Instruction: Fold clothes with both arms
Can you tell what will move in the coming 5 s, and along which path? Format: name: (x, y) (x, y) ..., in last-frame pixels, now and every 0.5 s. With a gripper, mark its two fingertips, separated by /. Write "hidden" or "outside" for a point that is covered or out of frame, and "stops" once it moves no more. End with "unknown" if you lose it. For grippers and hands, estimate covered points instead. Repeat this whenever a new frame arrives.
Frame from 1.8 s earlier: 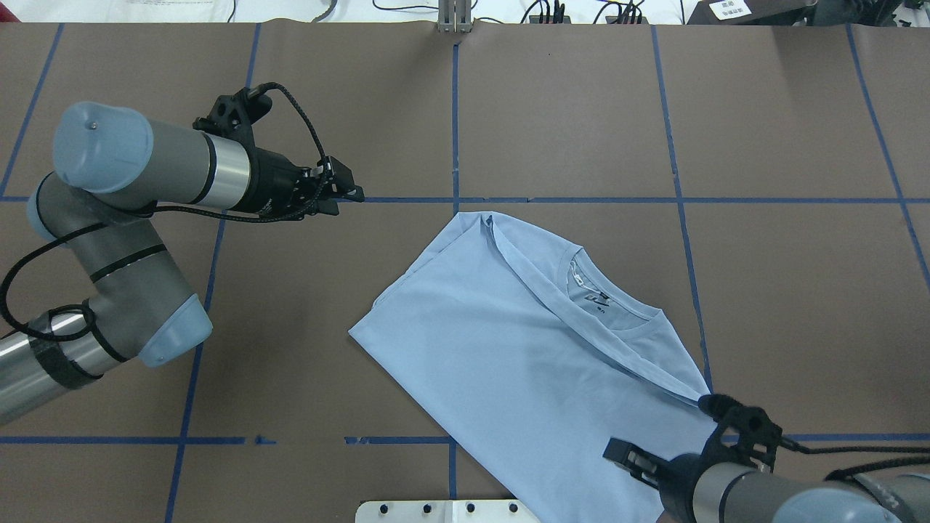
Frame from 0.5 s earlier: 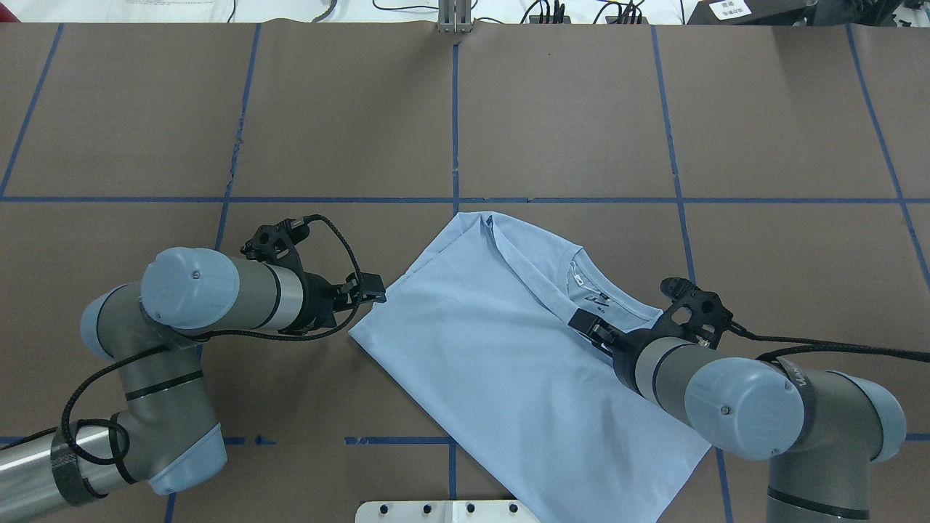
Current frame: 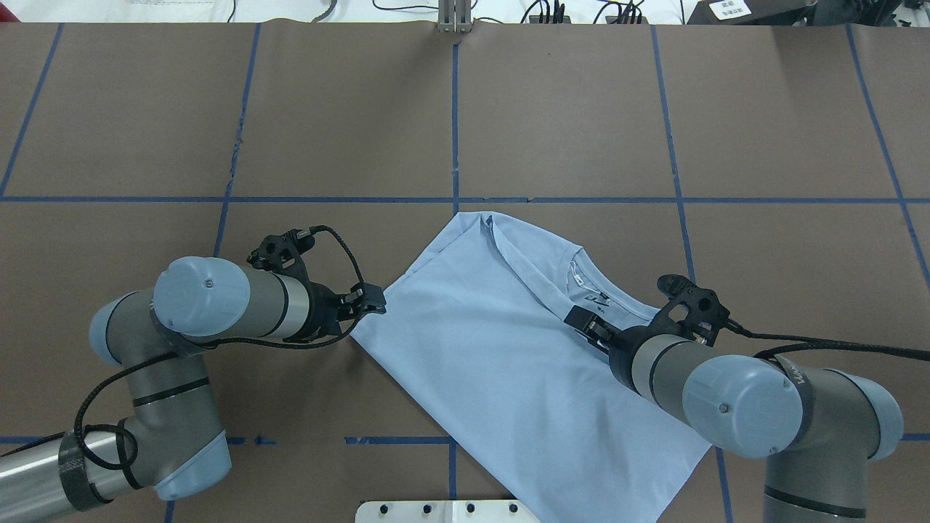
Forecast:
light blue T-shirt: (539, 370) (539, 370) (536, 368) (504, 340) (472, 311) (451, 283) (442, 263) stops
robot's left gripper: (341, 327)/(382, 307) (350, 325)/(376, 313) (360, 315)/(361, 315) (338, 290)/(338, 290) (324, 196)/(324, 196) (352, 120)/(352, 120) (347, 111)/(353, 108) (337, 118)/(356, 109) (335, 122)/(355, 114) stops
robot's right gripper: (575, 322)/(622, 355) (575, 321)/(622, 354) (575, 321)/(622, 354) (577, 317)/(624, 350) (578, 315)/(624, 348) (561, 308)/(607, 341) (532, 305)/(578, 338) (496, 320)/(548, 340) (494, 350)/(539, 348) (505, 354)/(531, 350) (522, 352)/(524, 351)

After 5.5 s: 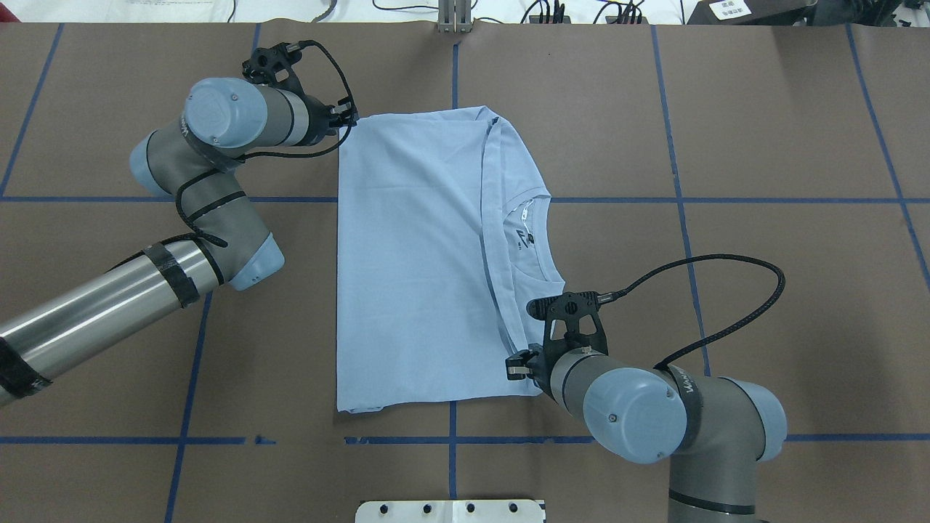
robot's left gripper: (334, 129)/(353, 120) (335, 132)/(355, 123) (336, 134)/(356, 125) (336, 137)/(357, 128) (337, 139)/(357, 130) (338, 142)/(359, 133) stops
robot's right gripper: (533, 351)/(534, 350) (524, 350)/(542, 347) (507, 353)/(539, 347) (524, 346)/(524, 346) (543, 347)/(543, 347) (558, 349)/(559, 349) (532, 351)/(561, 349) (520, 353)/(539, 352) (530, 350)/(531, 350) (543, 350)/(543, 350) (561, 352)/(561, 352)

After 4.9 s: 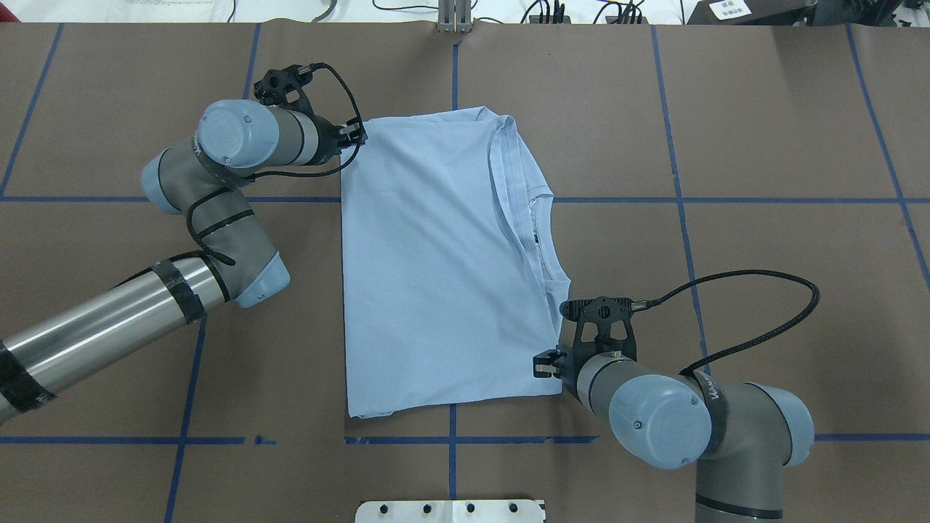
robot's left gripper: (339, 148)/(361, 139) (339, 148)/(361, 139) (339, 148)/(361, 139) (339, 148)/(361, 139) (339, 148)/(362, 139) (339, 148)/(362, 138) (340, 150)/(363, 140) (341, 152)/(364, 142) (341, 153)/(364, 144) (343, 153)/(366, 144) (377, 203)/(398, 188)
robot's right gripper: (561, 351)/(561, 351) (559, 356)/(559, 356) (556, 355)/(556, 355) (526, 348)/(559, 360) (523, 348)/(566, 370) (521, 354)/(560, 375) (525, 364)/(557, 380) (529, 369)/(552, 381) (531, 372)/(544, 378) (528, 367)/(530, 368) (531, 365)/(533, 366)

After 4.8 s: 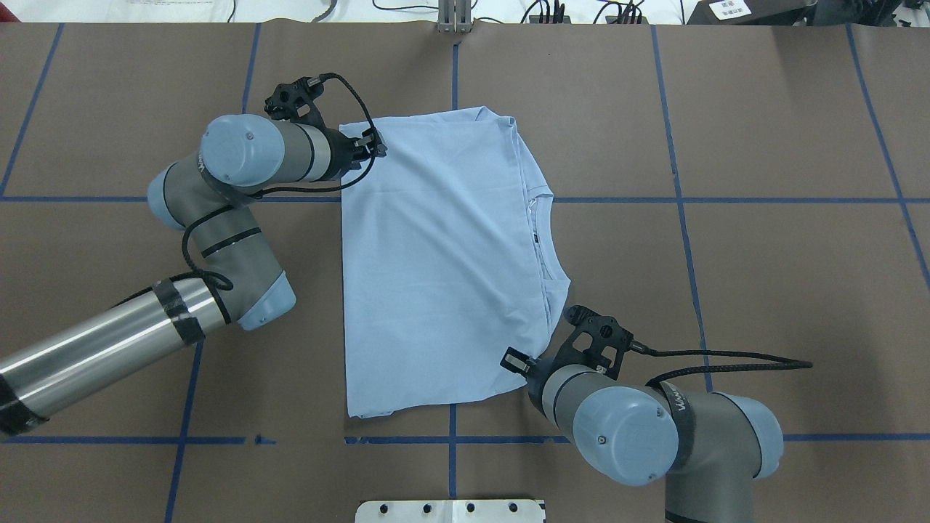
light blue T-shirt: (448, 261) (448, 261) (448, 261) (449, 265) (451, 275) (453, 281) (455, 285) (457, 289) stops
robot's left gripper: (360, 167)/(383, 155) (388, 253)/(412, 234) (383, 312)/(411, 290) (367, 360)/(398, 337) (356, 383)/(387, 359) (342, 393)/(373, 368) (346, 437)/(376, 412) (352, 455)/(376, 434) (350, 446)/(373, 427) (361, 439)/(362, 438) (360, 455)/(361, 454)
robot's right gripper: (527, 365)/(530, 366) (533, 369)/(535, 370) (533, 370)/(535, 371) (534, 373)/(536, 374) (529, 384)/(531, 385) (535, 392)/(538, 393) (535, 398)/(537, 400) (537, 403)/(539, 405) (541, 405)/(543, 406) (540, 408)/(542, 409) (534, 441)/(536, 443)

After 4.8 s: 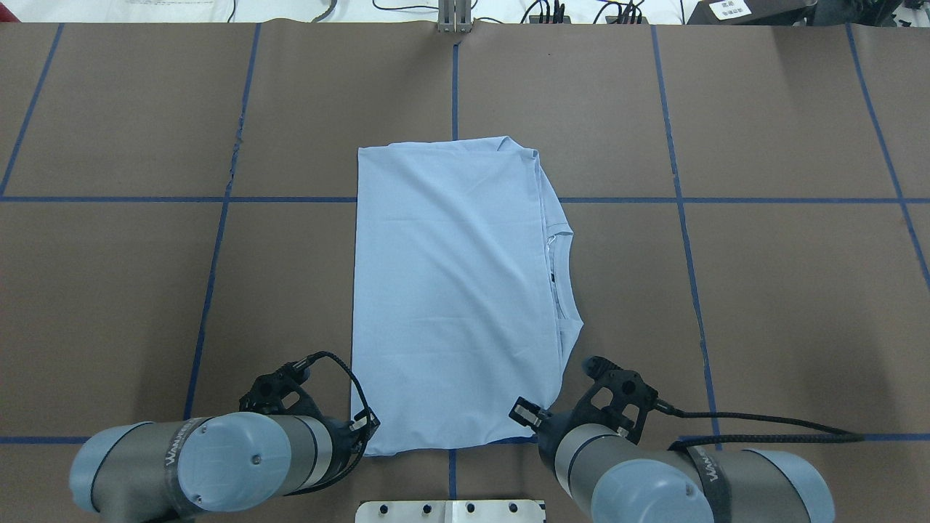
light blue T-shirt: (459, 296) (463, 286) (466, 276) (469, 266) (469, 257) (470, 246) stops
robot's left gripper: (360, 445)/(361, 444) (360, 449)/(361, 448) (365, 310)/(366, 309) (373, 242)/(374, 241) (380, 209)/(381, 209) (349, 164)/(372, 151) (324, 169)/(370, 148) (229, 150)/(280, 146) (40, 92)/(97, 109) outside outside
robot's right gripper: (536, 421)/(538, 423) (546, 448)/(549, 449) (547, 361)/(550, 362) (547, 277)/(550, 278) (534, 221)/(536, 222) (524, 153)/(538, 159) (560, 138)/(607, 154) (730, 117)/(782, 127) (892, 150)/outside outside outside

